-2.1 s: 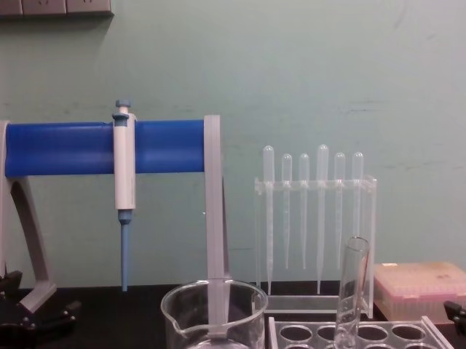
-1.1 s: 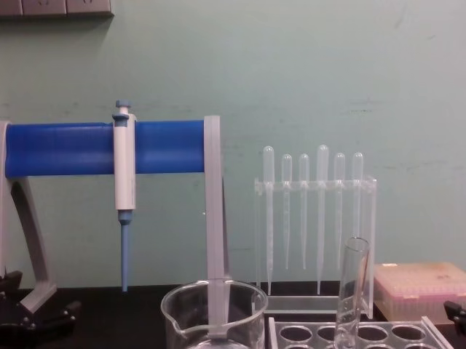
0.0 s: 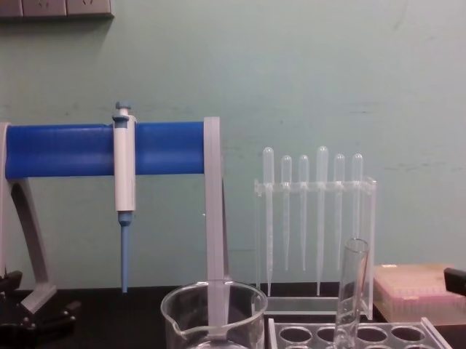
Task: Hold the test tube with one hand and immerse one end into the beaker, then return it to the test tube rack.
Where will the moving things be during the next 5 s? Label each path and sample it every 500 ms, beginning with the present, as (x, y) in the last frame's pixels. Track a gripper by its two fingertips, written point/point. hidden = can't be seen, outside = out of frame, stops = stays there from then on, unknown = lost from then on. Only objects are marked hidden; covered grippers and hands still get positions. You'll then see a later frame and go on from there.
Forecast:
glass test tube with clear liquid: (348, 321) (348, 321) (348, 321) (349, 321) (349, 321) (350, 321) (348, 285) (346, 249) (344, 213) (343, 202) (341, 191)
robot's right gripper: (451, 279)/outside (421, 319)/(465, 272) (341, 313)/(394, 271) (308, 304)/(364, 265) (312, 300)/(360, 267) (327, 289)/(348, 275) (333, 287)/(346, 278) (337, 237)/(348, 229) (325, 173)/(335, 168) (321, 143)/(331, 138) (322, 143)/(332, 138)

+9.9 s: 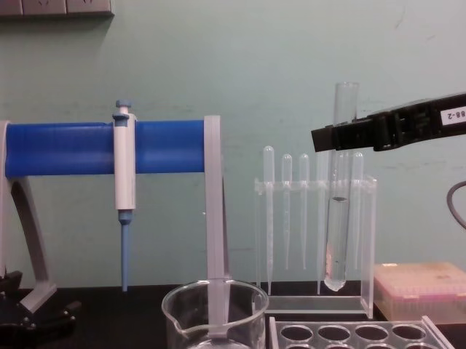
glass test tube with clear liquid: (341, 187) (341, 187) (341, 187) (341, 187) (341, 187) (337, 180) (309, 159) (265, 163) (241, 207) (227, 246) (223, 278)
robot's right gripper: (322, 142)/(332, 138) (322, 142)/(332, 138) (322, 142)/(332, 138) (322, 142)/(332, 138) (322, 142)/(332, 138) (322, 142)/(332, 138) (295, 106)/(306, 102) (239, 113)/(250, 109) (218, 156)/(230, 151) (206, 197)/(218, 191) (201, 230)/(213, 223)

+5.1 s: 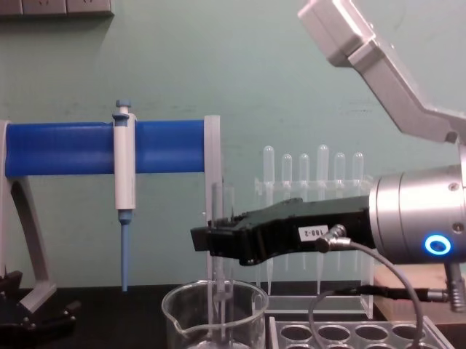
glass test tube with clear liquid: (223, 284) (224, 302) (228, 309) (231, 314) stops
robot's right gripper: (202, 237)/(214, 230) (204, 260)/(216, 253) (207, 270)/(219, 261) (209, 277)/(221, 268) stops

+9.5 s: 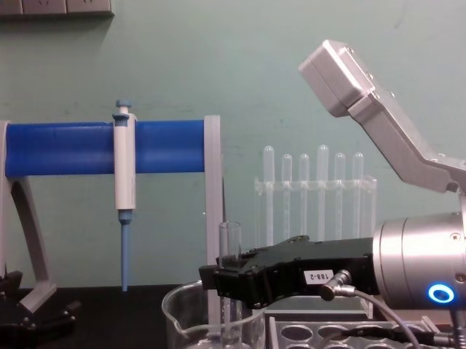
glass test tube with clear liquid: (231, 316) (227, 301) (222, 286) (222, 235) (274, 178) (340, 197) (342, 222) (345, 246) (346, 267) (346, 288) (346, 304)
robot's right gripper: (209, 277)/(221, 268) (209, 277)/(221, 268) (209, 277)/(221, 268) (199, 193)/(212, 186) (235, 115)/(249, 109) (341, 165)/(353, 158) (343, 204)/(356, 197) (330, 204)/(342, 197) (325, 238)/(337, 231) (327, 267)/(339, 260) (323, 268)/(341, 257)

